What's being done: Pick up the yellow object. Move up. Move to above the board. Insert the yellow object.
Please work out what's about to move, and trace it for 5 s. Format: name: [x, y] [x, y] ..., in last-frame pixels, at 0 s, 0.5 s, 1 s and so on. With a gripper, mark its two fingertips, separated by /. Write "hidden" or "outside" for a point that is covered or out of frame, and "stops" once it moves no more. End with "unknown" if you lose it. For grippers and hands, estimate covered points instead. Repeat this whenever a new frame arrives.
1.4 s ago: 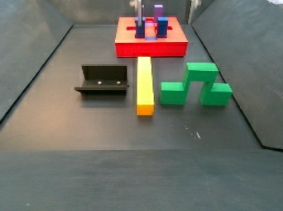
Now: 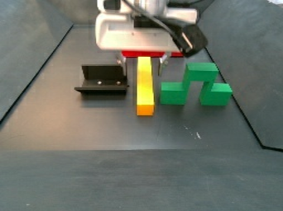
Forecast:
yellow rectangular bar: [145, 85] [145, 85] [147, 85] [149, 86] [148, 85] [146, 85] [147, 64] [147, 52] hidden hidden hidden
gripper: [126, 74]/[157, 75] [130, 80]/[161, 81] [131, 82]/[161, 83] [140, 83]/[153, 84] [139, 83]/[153, 83] [138, 82]/[151, 83] [137, 69]/[152, 70] [137, 25]/[155, 26] outside outside outside

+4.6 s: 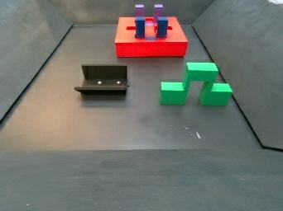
yellow rectangular bar: hidden hidden hidden hidden hidden [152, 4] [151, 9] [150, 13] [150, 15] [151, 16] [151, 20]
gripper: outside outside outside outside outside [144, 4]/[155, 4] [144, 7]/[155, 7] [143, 10]/[153, 10] [144, 14]/[154, 13] [144, 17]/[154, 16] [143, 20]/[154, 20]

